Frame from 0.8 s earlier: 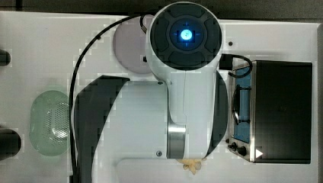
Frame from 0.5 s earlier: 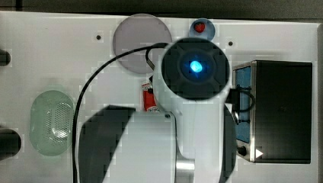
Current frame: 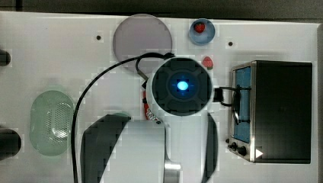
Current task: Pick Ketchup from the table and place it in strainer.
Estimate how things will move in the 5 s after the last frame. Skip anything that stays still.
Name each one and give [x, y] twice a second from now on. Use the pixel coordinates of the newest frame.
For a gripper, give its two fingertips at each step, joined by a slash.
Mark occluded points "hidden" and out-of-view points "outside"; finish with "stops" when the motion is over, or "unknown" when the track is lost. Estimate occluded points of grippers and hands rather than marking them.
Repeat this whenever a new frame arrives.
red ketchup bottle: [151, 106] hidden [151, 106] [151, 106] [152, 106] [154, 104] [153, 103] [127, 101] [83, 110] [60, 115] hidden
gripper: [180, 115]/[155, 94] [171, 114]/[145, 109] [168, 111]/[145, 113] [165, 113]/[144, 116] [165, 116]/[146, 118] [162, 112]/[148, 113] [168, 115]/[150, 117] [144, 108]/[123, 111] [91, 123]/[72, 125] [67, 128]/[49, 128] [68, 133]/[46, 131]

